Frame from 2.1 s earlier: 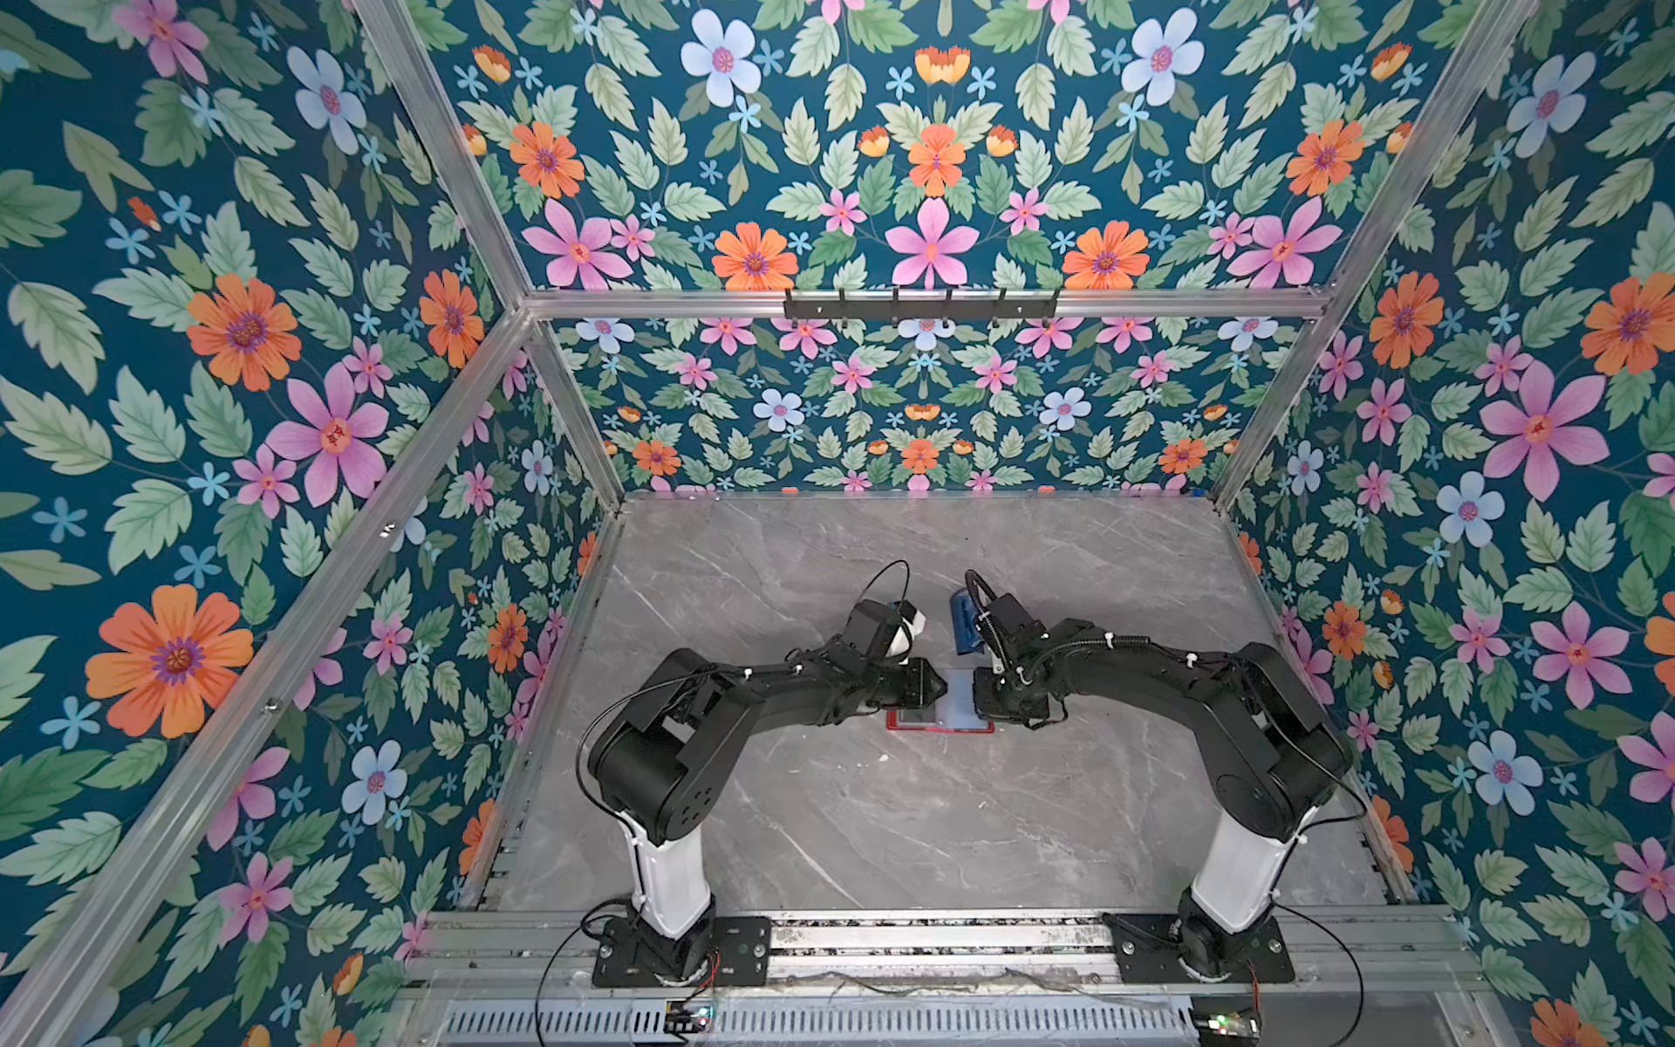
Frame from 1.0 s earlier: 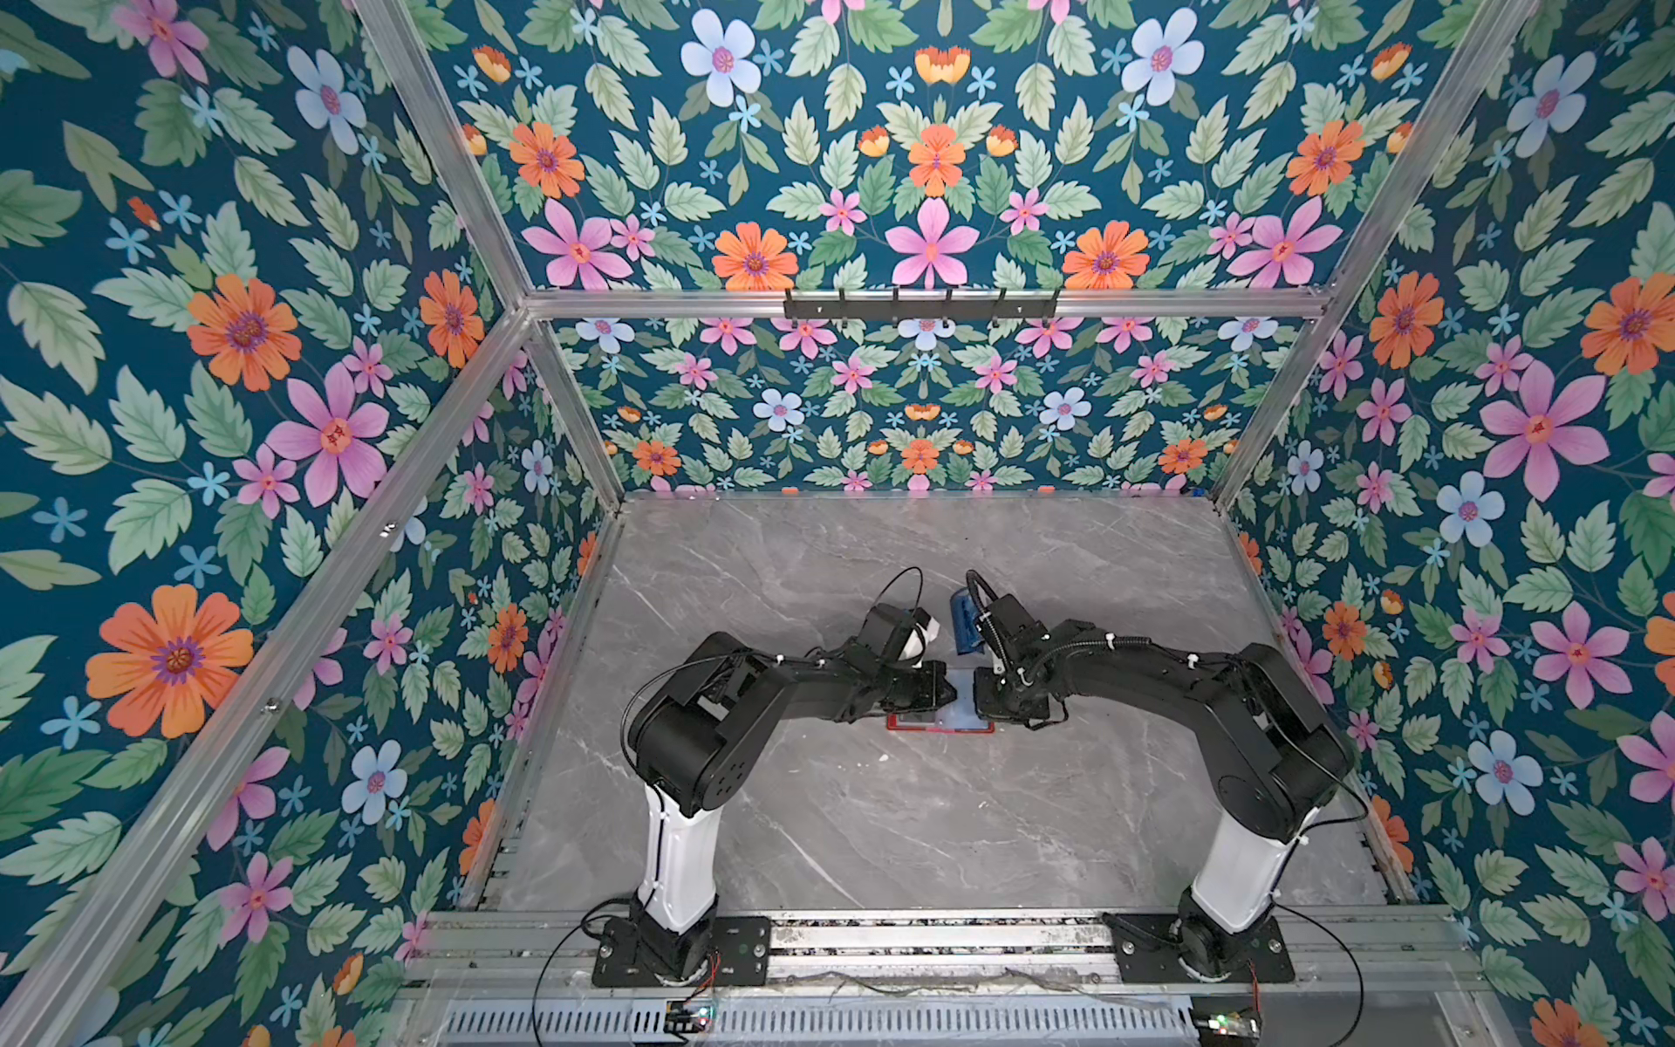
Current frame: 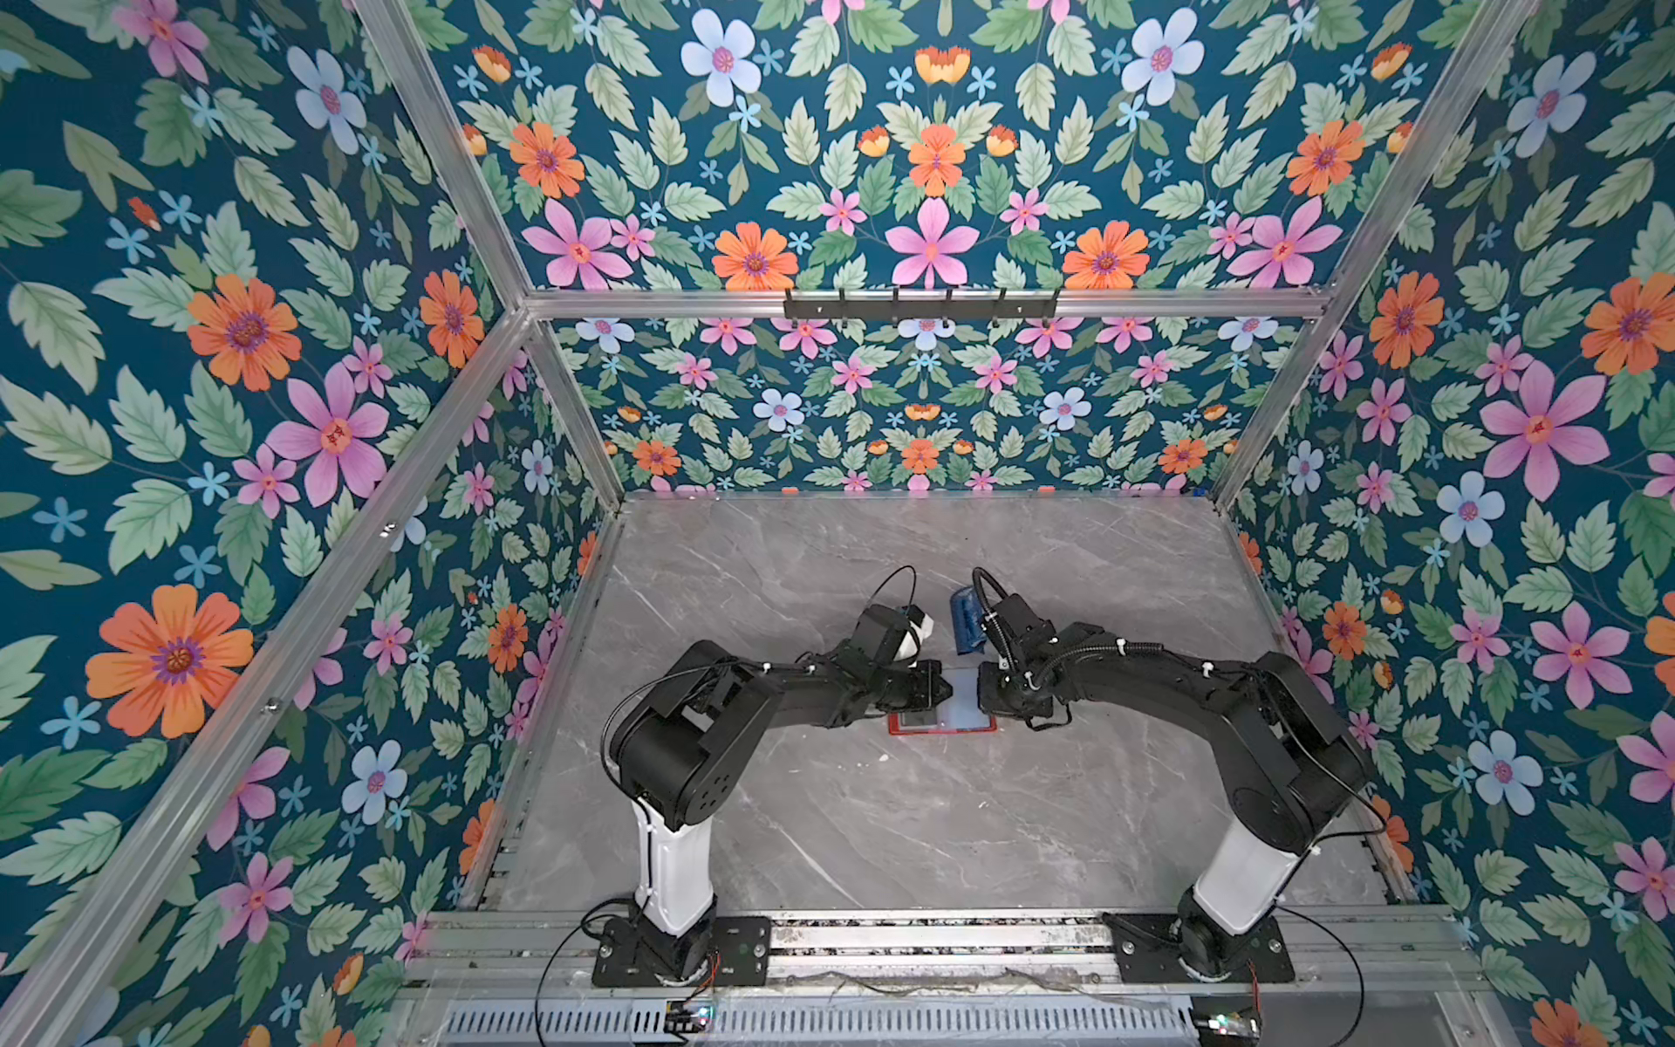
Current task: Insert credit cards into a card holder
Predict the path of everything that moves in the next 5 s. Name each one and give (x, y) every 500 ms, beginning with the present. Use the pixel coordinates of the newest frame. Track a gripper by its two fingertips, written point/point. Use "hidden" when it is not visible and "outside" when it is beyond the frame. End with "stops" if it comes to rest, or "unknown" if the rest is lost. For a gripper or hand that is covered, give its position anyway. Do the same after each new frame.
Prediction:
robot's left gripper: (952, 692)/(952, 692) (950, 693)/(959, 692) (960, 697)/(960, 697) (957, 692)/(957, 692) (956, 694)/(956, 694) (922, 678)/(940, 678) (891, 677)/(899, 677) (909, 702)/(916, 703) (908, 687)/(921, 688) (929, 627)/(946, 627) (944, 612)/(961, 610)
robot's right gripper: (987, 704)/(997, 705) (987, 709)/(997, 710) (987, 709)/(996, 710) (990, 704)/(1000, 706) (974, 699)/(988, 701) (947, 694)/(972, 699) (925, 697)/(936, 699) (925, 703)/(934, 704) (943, 678)/(963, 680) (977, 635)/(1000, 638) (974, 604)/(1000, 606)

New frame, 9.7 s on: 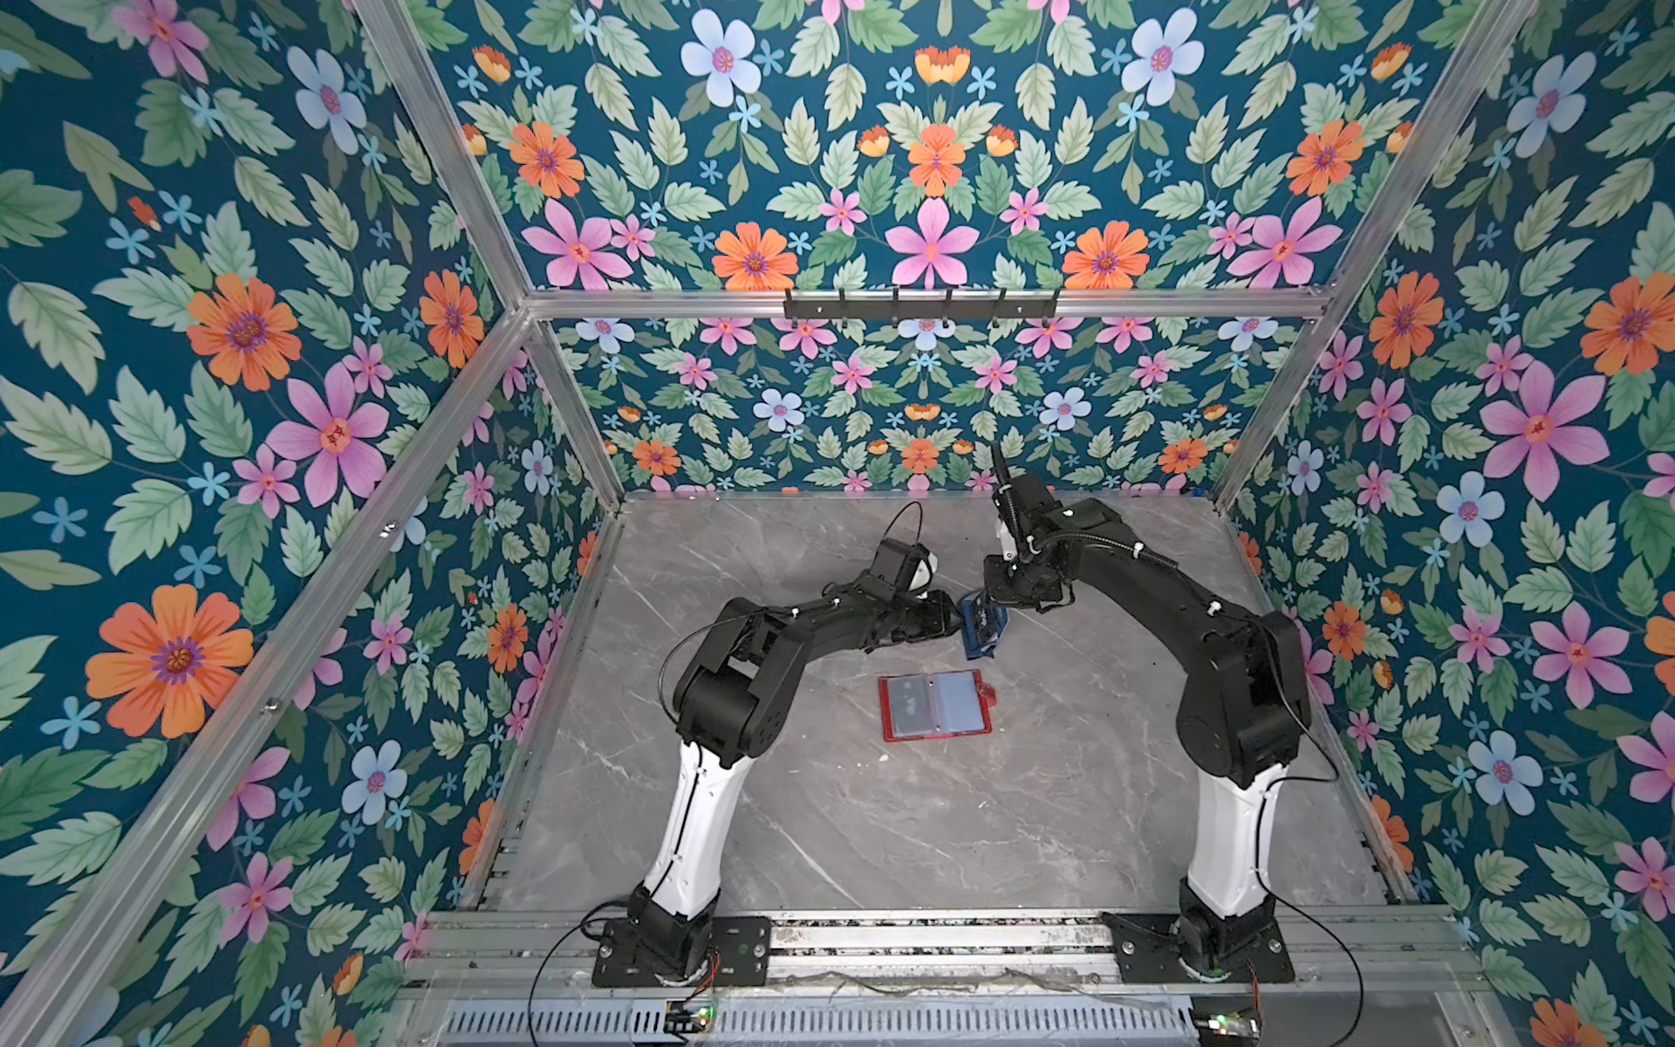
blue credit card: (979, 623) (970, 656) (960, 688) (950, 695) stops
robot's left gripper: (948, 623)/(964, 620) (903, 637)/(925, 636) (863, 708)/(884, 706) (875, 714)/(888, 711) (878, 712)/(889, 710) stops
robot's right gripper: (1000, 599)/(1001, 599) (996, 645)/(997, 645) (967, 681)/(968, 681) (952, 690)/(953, 690) (948, 694)/(949, 694) (946, 697)/(946, 698) (944, 697)/(945, 697) (946, 693)/(946, 693) (942, 694)/(942, 695) (940, 693)/(959, 698) (945, 691)/(968, 692)

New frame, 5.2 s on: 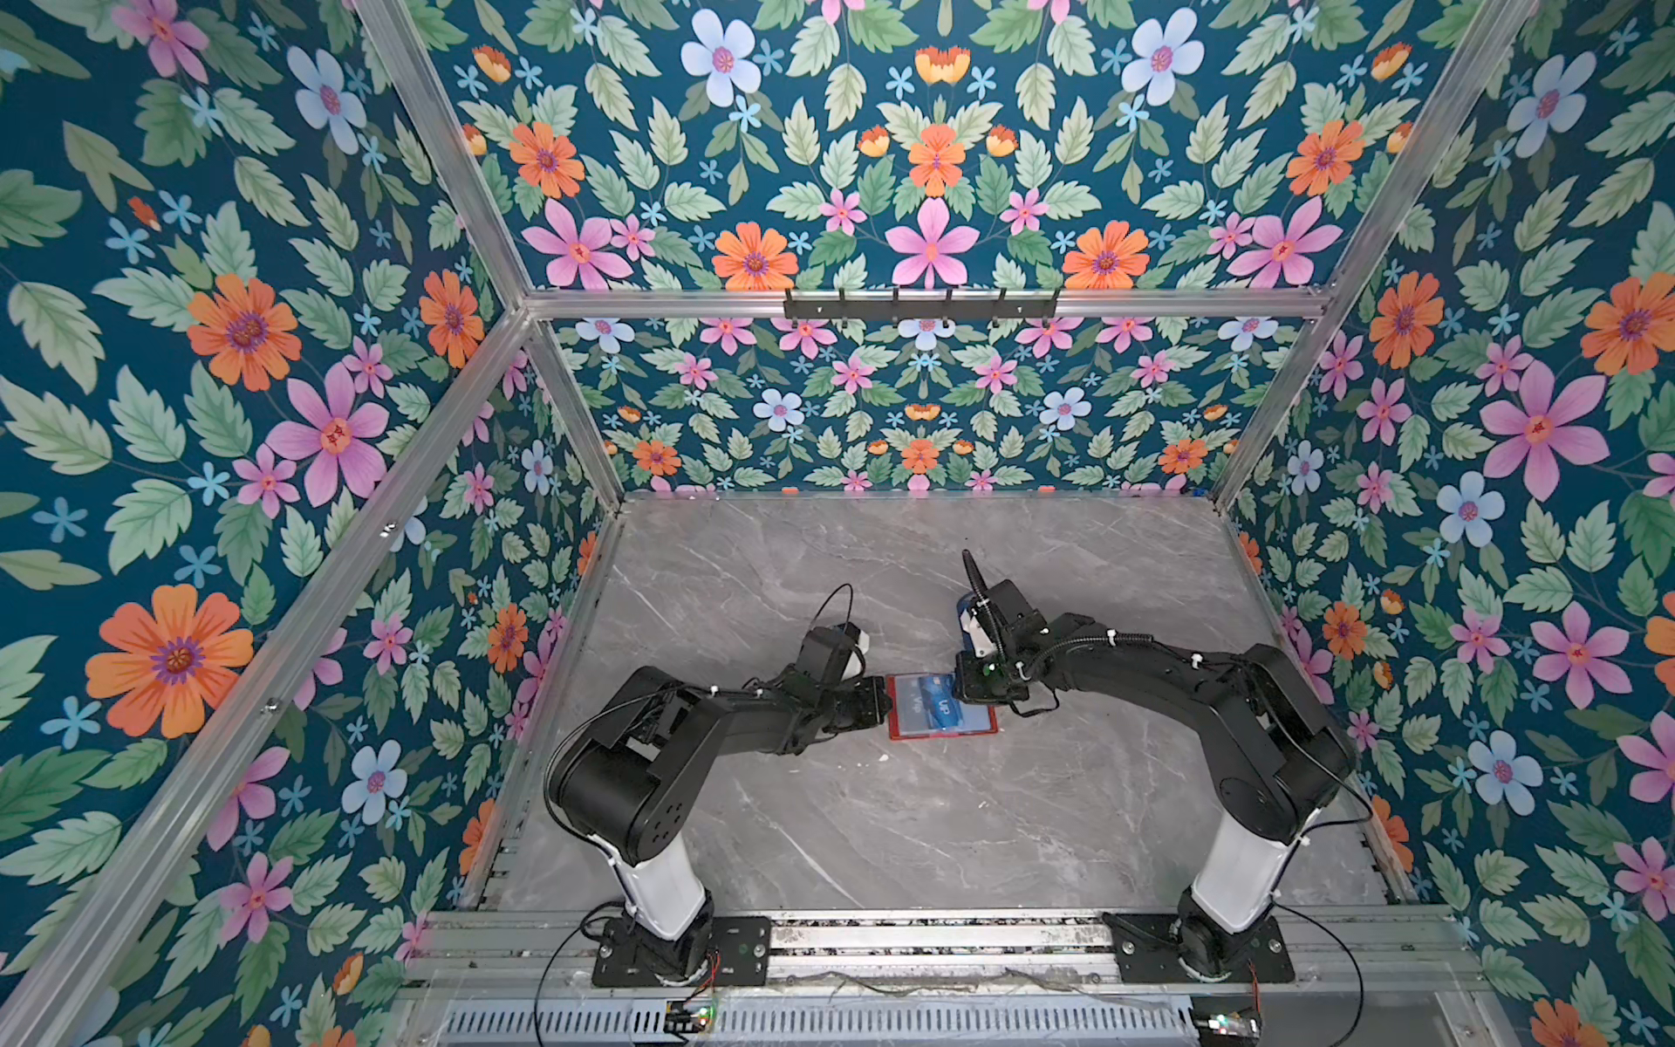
blue credit card: (940, 701) (938, 701) (933, 701) (924, 703) (919, 704) (919, 704) stops
robot's left gripper: (889, 707)/(889, 707) (889, 708)/(889, 707) (889, 708)/(889, 708) (889, 708)/(889, 708) (889, 708)/(890, 708) (889, 709)/(890, 709) (889, 710)/(890, 710) (889, 710)/(890, 710) (872, 705)/(886, 703) (861, 699)/(882, 697) (849, 690)/(872, 689)

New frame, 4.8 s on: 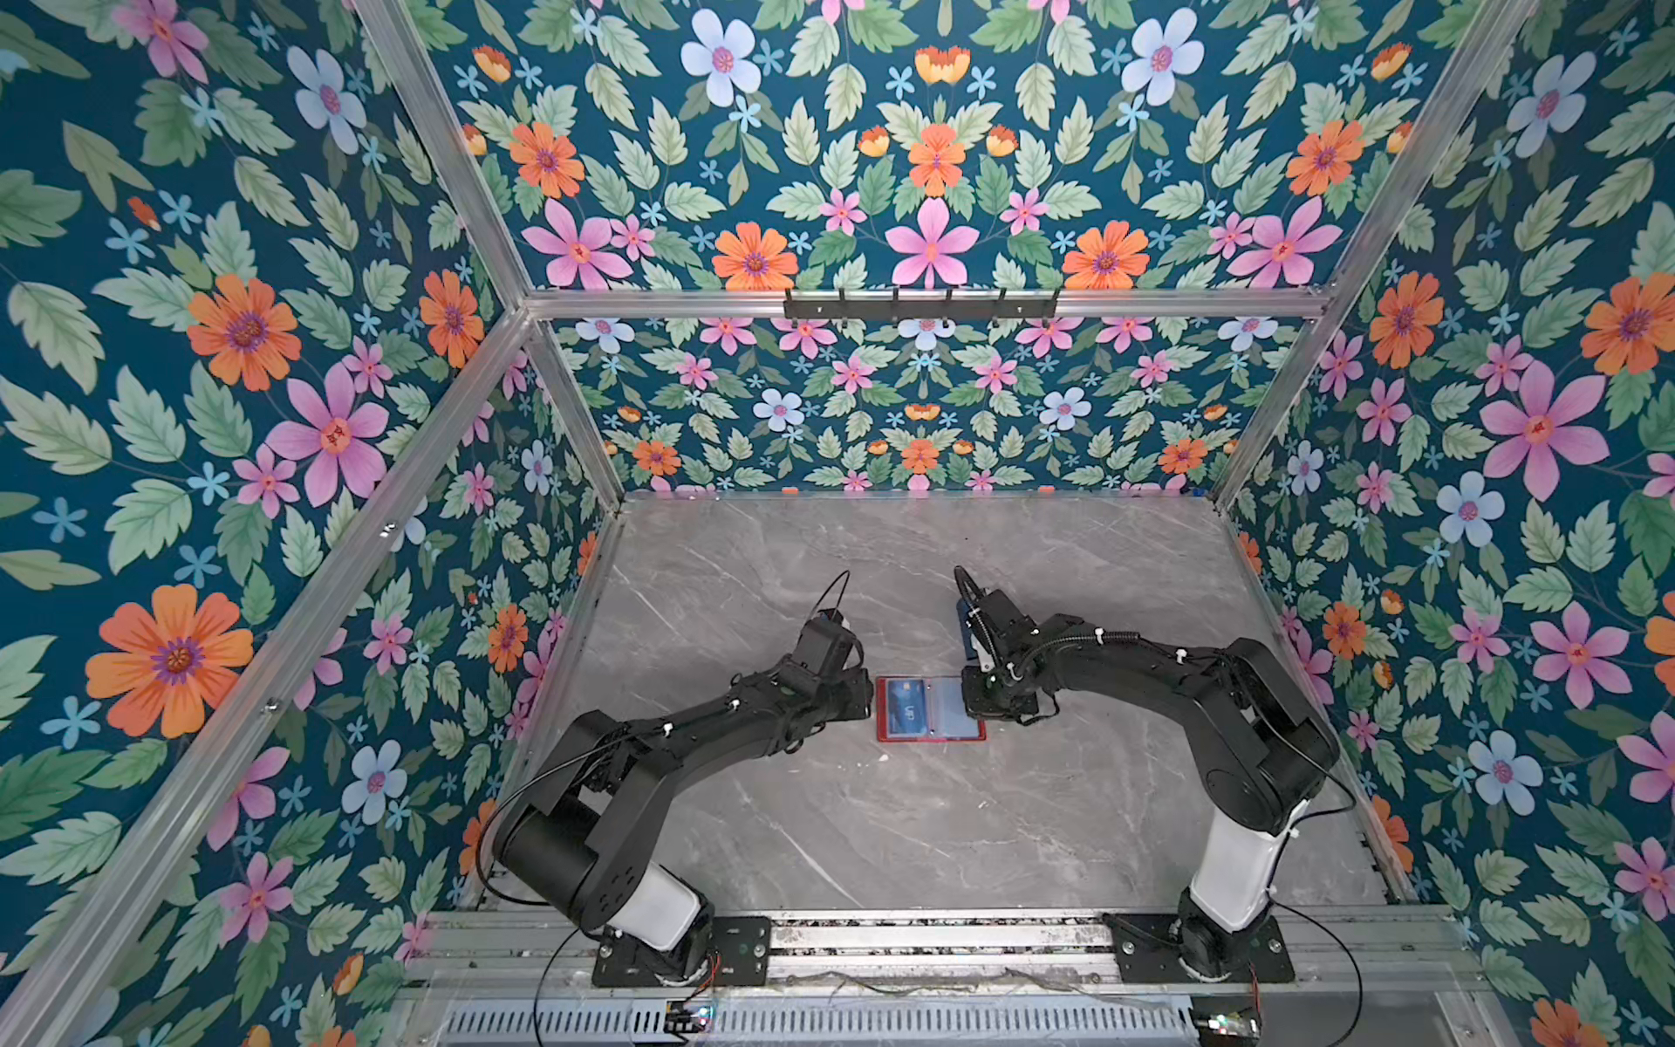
robot's left gripper: (849, 693)/(873, 691) (896, 698)/(911, 697) (932, 703)/(940, 703) (937, 706)/(944, 706) stops

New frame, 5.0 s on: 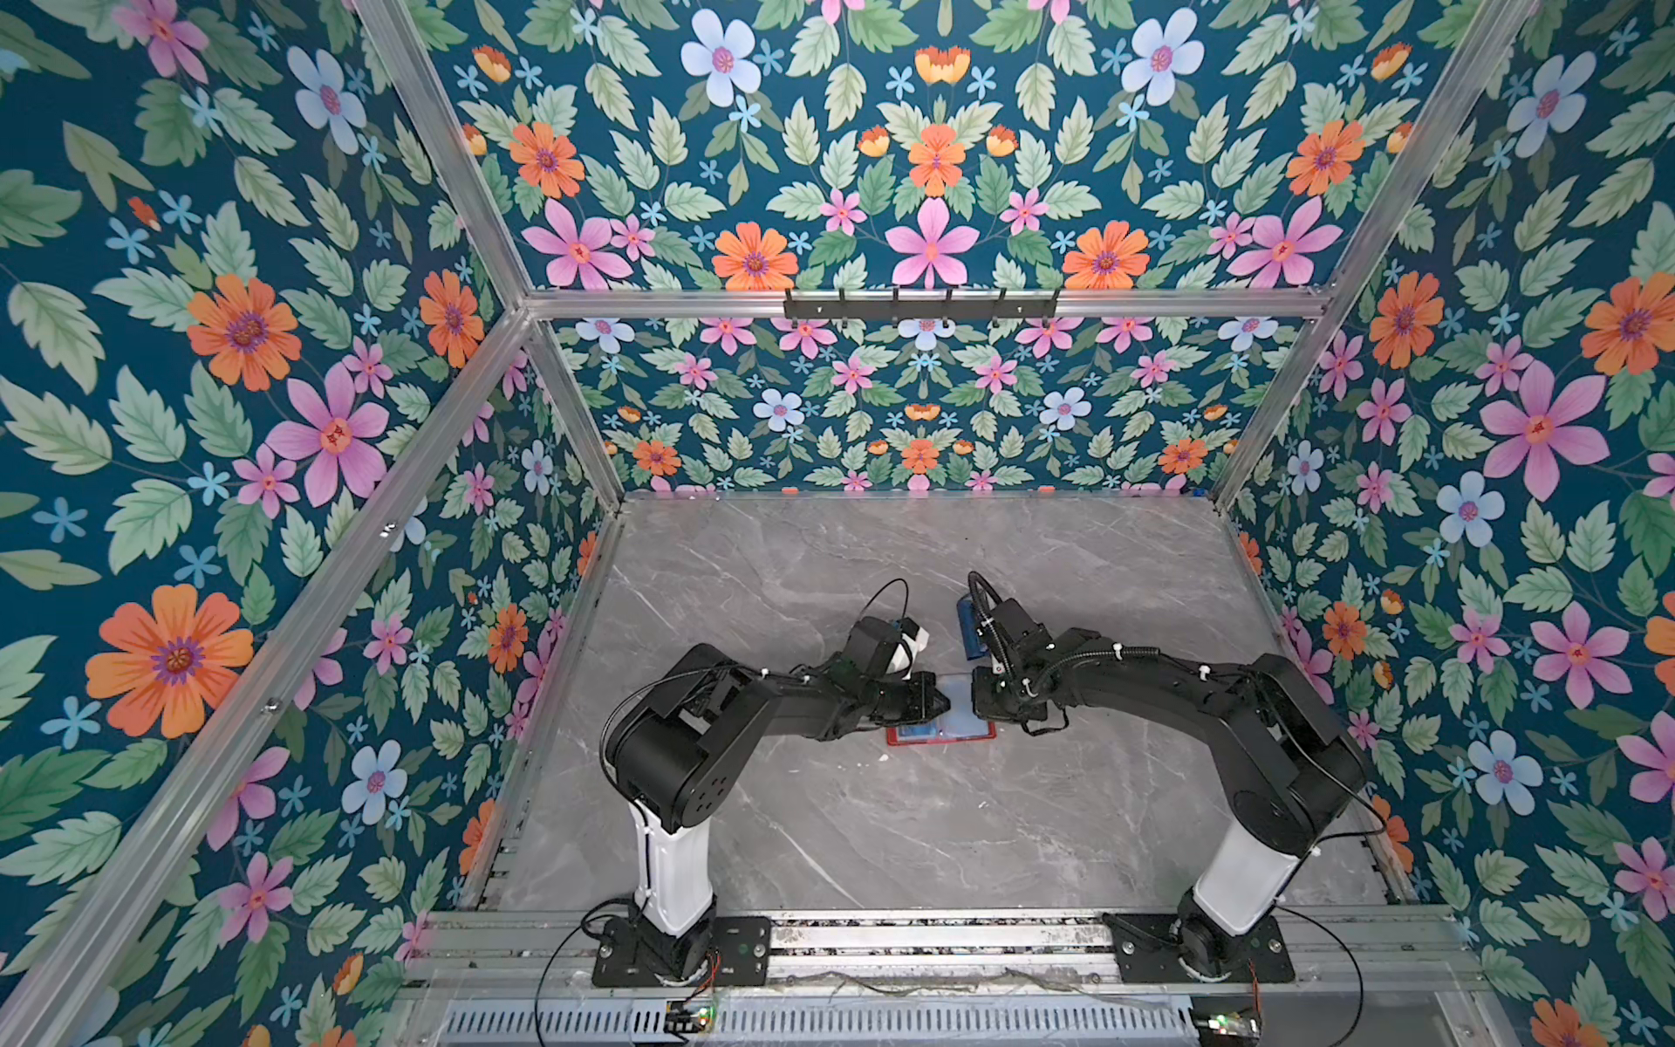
robot's left gripper: (949, 705)/(949, 705) (948, 705)/(948, 705) (947, 705)/(949, 705) (917, 695)/(935, 694) (897, 700)/(915, 699) (901, 705)/(911, 705) (879, 683)/(898, 683) (887, 655)/(907, 656) (948, 614)/(968, 613) (953, 621)/(967, 618) (962, 625)/(973, 623)
robot's right gripper: (979, 707)/(990, 709) (983, 708)/(993, 710) (965, 707)/(990, 709) (951, 704)/(985, 704) (940, 706)/(986, 701) (943, 710)/(994, 702) (960, 690)/(1006, 688) (980, 650)/(1019, 654) (986, 617)/(1013, 620) (982, 610)/(1004, 612) (982, 614)/(1000, 615)

